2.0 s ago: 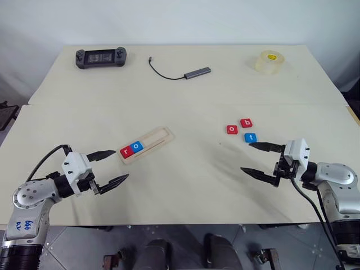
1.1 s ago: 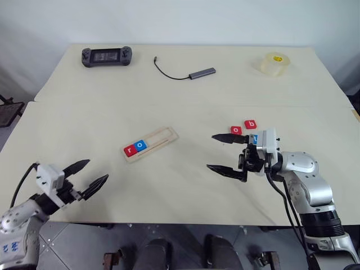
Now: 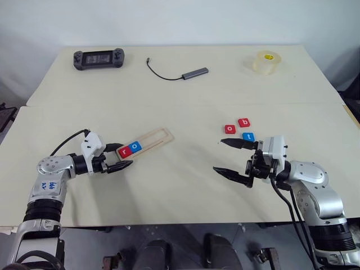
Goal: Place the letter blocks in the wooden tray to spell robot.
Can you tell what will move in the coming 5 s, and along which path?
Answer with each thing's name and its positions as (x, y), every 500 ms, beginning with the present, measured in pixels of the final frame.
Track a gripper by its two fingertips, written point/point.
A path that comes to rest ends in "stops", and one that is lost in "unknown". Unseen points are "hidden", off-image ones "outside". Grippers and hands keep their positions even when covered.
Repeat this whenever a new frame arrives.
wooden tray: (145, 145) (181, 153) (205, 160) (211, 165) (211, 165) (213, 165) (212, 165) stops
red letter r block: (125, 152) (159, 155) (182, 159) (189, 163) (189, 163) (189, 163) (189, 163) stops
blue letter o block: (135, 147) (170, 152) (194, 158) (200, 163) stops
red letter b block: (244, 123) (252, 125) (251, 124) (250, 124) (250, 124) (251, 124) (250, 124) (247, 123) (246, 121) (262, 124) (257, 148)
blue letter t block: (249, 137) (256, 139) (255, 139) (254, 139) (254, 139) (255, 139) (254, 139) stops
left gripper: (124, 145)/(133, 161) (161, 146)/(166, 166) (179, 149)/(181, 172) (175, 152)/(177, 175) (156, 149)/(162, 172) (143, 148)/(153, 171) (142, 146)/(154, 168) (145, 144)/(156, 166) (145, 144)/(156, 166) (150, 142)/(161, 165) (157, 144)/(165, 168)
right gripper: (220, 140)/(213, 167) (243, 145)/(234, 171) (271, 157)/(258, 182) (287, 161)/(270, 182) (287, 132)/(267, 146) (277, 119)/(256, 129) (268, 124)/(248, 132) (260, 119)/(243, 125) (250, 119)/(241, 123) (266, 122)/(256, 126) (262, 146)/(252, 150)

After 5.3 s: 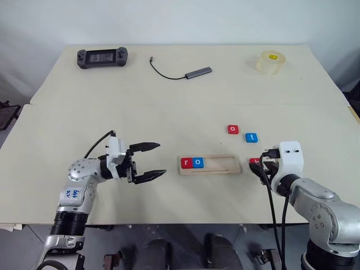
red letter b block: (255, 163) (255, 163) (254, 162) (245, 160) (222, 161) (209, 161) stops
left gripper: (161, 145)/(167, 170) (160, 148)/(165, 175) (159, 152)/(164, 179) (159, 154)/(165, 181) (159, 154)/(165, 181) (158, 154)/(166, 180) (157, 152)/(165, 178) (156, 147)/(164, 171) (156, 147)/(164, 171) (157, 150)/(165, 174) (157, 148)/(166, 173)
right gripper: (259, 161)/(249, 164) (260, 152)/(247, 169) (255, 151)/(252, 168) (243, 154)/(243, 165) (220, 154)/(221, 166) (205, 152)/(208, 169) (239, 143)/(233, 165) (291, 152)/(272, 167) (286, 142)/(265, 153) (260, 123)/(242, 136) (247, 124)/(230, 133)

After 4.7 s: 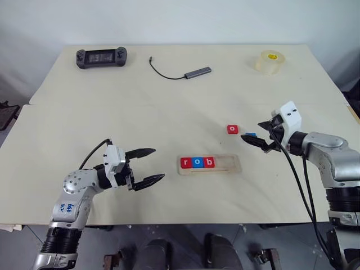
red letter o block: (232, 129) (233, 129) (231, 127) (239, 140) (249, 156) (257, 169) (257, 166) (244, 152) (222, 161) stops
left gripper: (156, 150)/(165, 174) (157, 147)/(166, 172) (157, 147)/(167, 173) (160, 150)/(166, 177) (162, 153)/(166, 182) (164, 156)/(165, 186) (161, 158)/(164, 188) (159, 155)/(164, 184) (159, 155)/(166, 183) stops
right gripper: (258, 124)/(240, 136) (241, 124)/(223, 130) (234, 125)/(226, 129) (245, 134)/(236, 144) (258, 146)/(249, 164) (263, 155)/(258, 179) (252, 157)/(254, 174) (241, 146)/(241, 160) (218, 155)/(220, 167) (215, 148)/(218, 171) (259, 142)/(252, 164)

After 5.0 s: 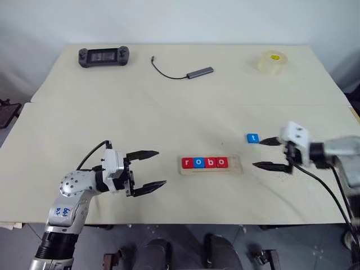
blue letter t block: (253, 138) (251, 138) (254, 137) (258, 136) (264, 147) (263, 168) (260, 167) (252, 160) (239, 157) (233, 161) (232, 161)
left gripper: (159, 152)/(167, 181) (159, 146)/(166, 173) (160, 146)/(167, 172) (161, 145)/(169, 172) (164, 145)/(172, 172) (166, 147)/(172, 174) (164, 147)/(170, 175) (164, 149)/(170, 177) stops
right gripper: (259, 142)/(252, 164) (309, 160)/(284, 170) (293, 149)/(272, 156) (274, 139)/(260, 144) (267, 142)/(255, 146) (272, 153)/(252, 164) (262, 153)/(259, 174) (252, 152)/(252, 167) (238, 151)/(240, 166) (237, 153)/(238, 167) (240, 154)/(240, 160)

